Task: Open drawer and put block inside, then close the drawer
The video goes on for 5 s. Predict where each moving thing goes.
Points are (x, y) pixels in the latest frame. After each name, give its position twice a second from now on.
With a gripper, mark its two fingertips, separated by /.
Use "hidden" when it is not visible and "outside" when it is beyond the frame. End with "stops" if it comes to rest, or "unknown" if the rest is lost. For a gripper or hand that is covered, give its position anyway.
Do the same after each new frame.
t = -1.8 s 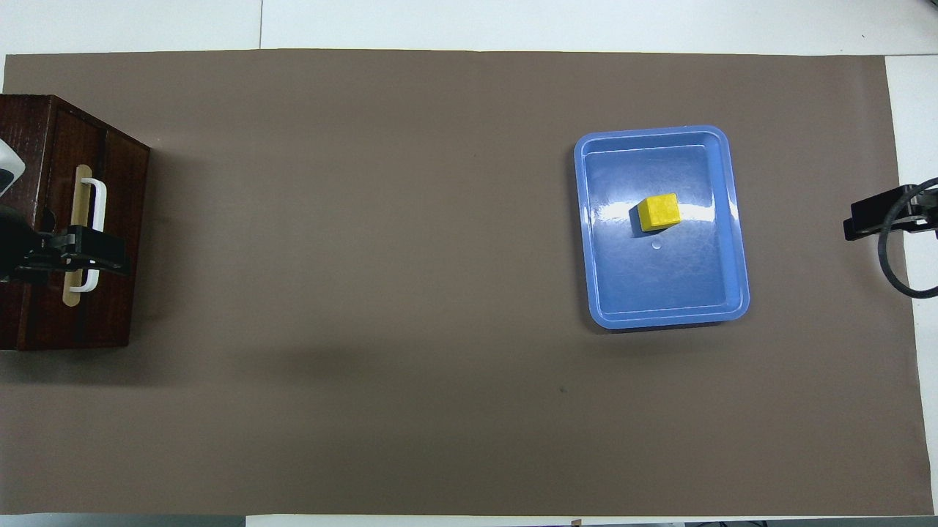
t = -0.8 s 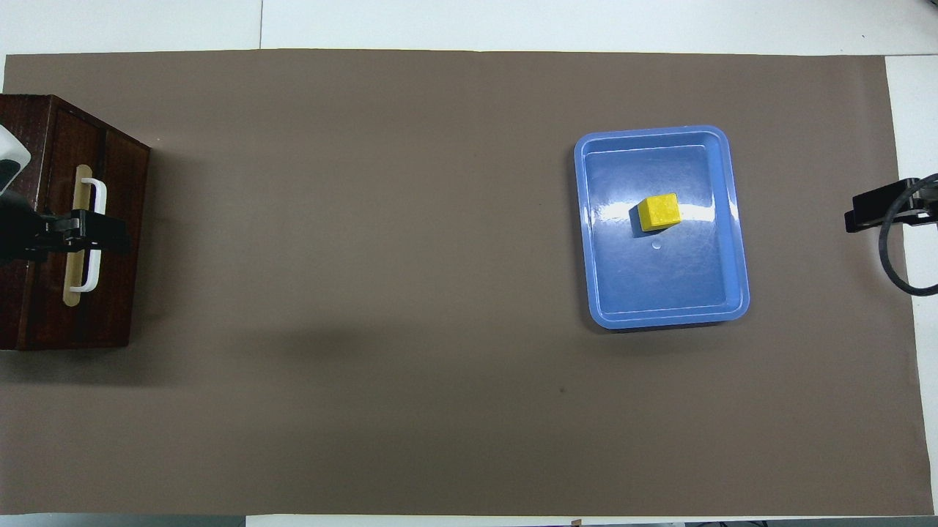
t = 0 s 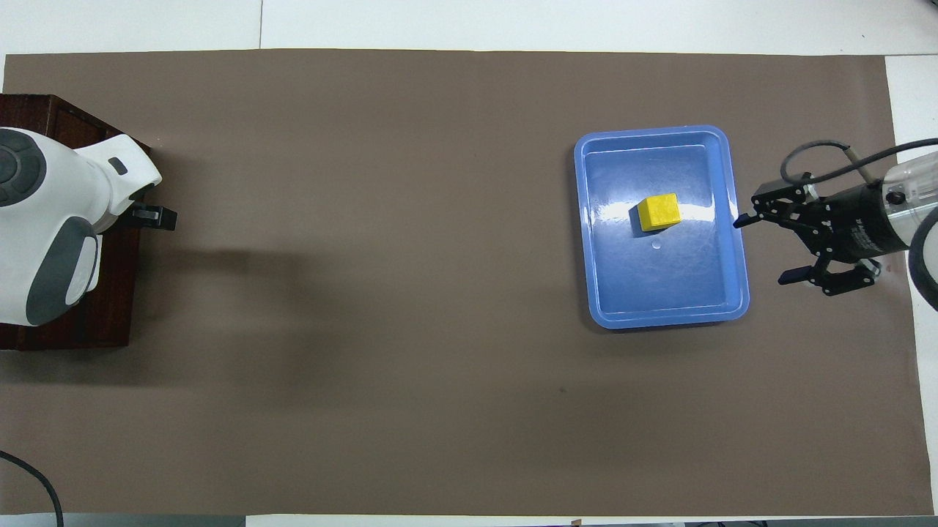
yellow block: (660, 212) (660, 212) (660, 212) (660, 212) (660, 212) (659, 213) (657, 218) (654, 207) (571, 191) (488, 208) (481, 211)
wooden drawer with white handle: (32, 230) (32, 230) (76, 228) (103, 228) stops
robot's left gripper: (154, 219)/(87, 210) (156, 226)/(91, 214) (218, 219)/(156, 210) (248, 220)/(187, 212) (233, 211)/(168, 205) (225, 200)/(154, 218) (306, 217)/(254, 270) (327, 214)/(301, 284) (364, 183)/(362, 245) (420, 168)/(431, 226) (447, 174)/(456, 233)
robot's right gripper: (780, 275)/(738, 224) (726, 257)/(707, 200) (701, 244)/(688, 192) (691, 237)/(677, 187) (681, 238)/(668, 188) (677, 239)/(664, 190) (666, 231)/(658, 202) (663, 219)/(655, 190) (581, 207)/(572, 173) (499, 224)/(493, 189) (489, 228)/(483, 192)

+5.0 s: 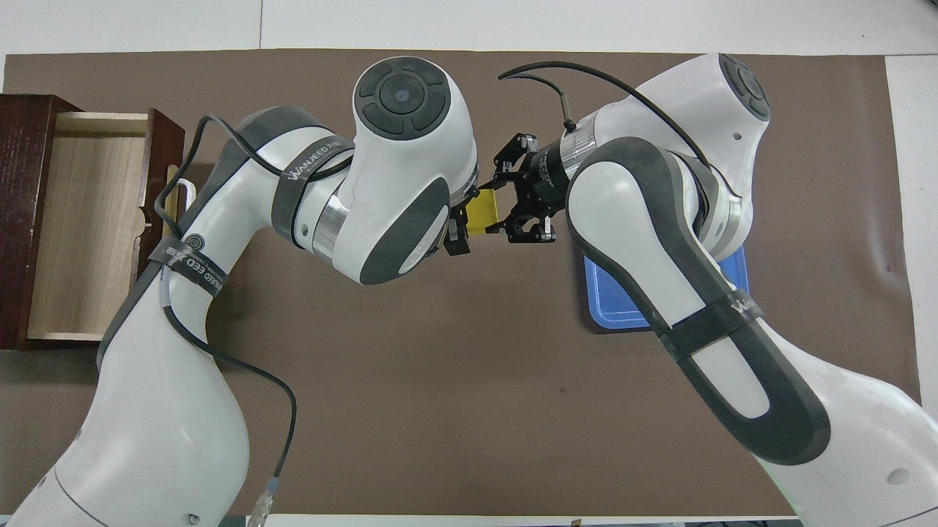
yellow block: (481, 211) (477, 209) (437, 194) (365, 183) (176, 173) (104, 197) (95, 234) (102, 236) (99, 237) hidden hidden
wooden drawer with white handle: (106, 228) (106, 228) (106, 228) (106, 228) (106, 228) (106, 228) (106, 228) (105, 228) (101, 229) (62, 230) (35, 230)
robot's left gripper: (448, 174)/(457, 233) (461, 187)/(468, 238) (461, 195)/(466, 229) (354, 173)/(359, 210) (164, 151)/(157, 190) (76, 169)/(66, 205) (89, 217)/(82, 252) (93, 173)/(85, 237) (173, 190)/(159, 248) (104, 188)/(95, 247) (70, 194)/(57, 253)
robot's right gripper: (489, 228)/(483, 192) (488, 228)/(481, 193) (487, 226)/(481, 191) (496, 230)/(488, 168) (587, 223)/(567, 161) (747, 221)/(690, 184) (853, 208)/(776, 205) (903, 228)/(821, 237) stops

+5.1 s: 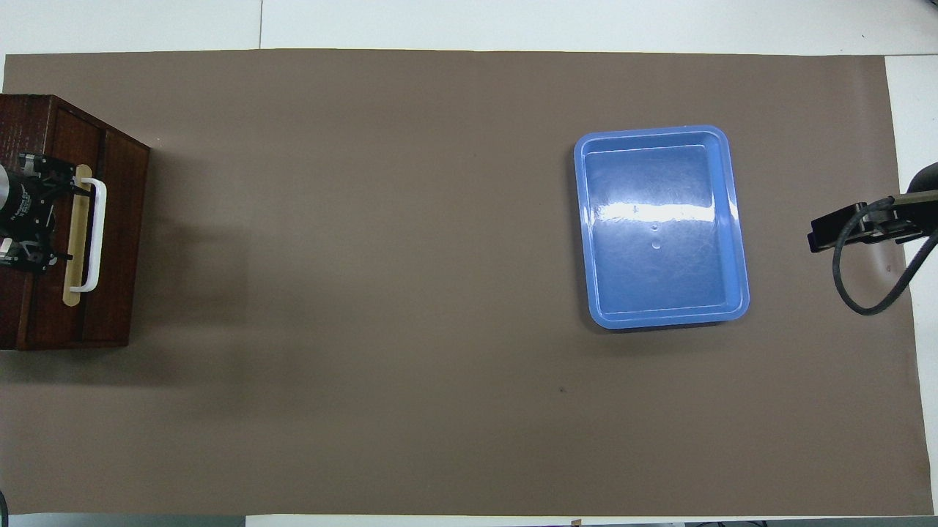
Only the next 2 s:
robot's left gripper: (76, 193)/(60, 252) (127, 207)/(73, 259) (147, 229)/(72, 248) (148, 244)/(68, 248) (139, 249)/(59, 249)

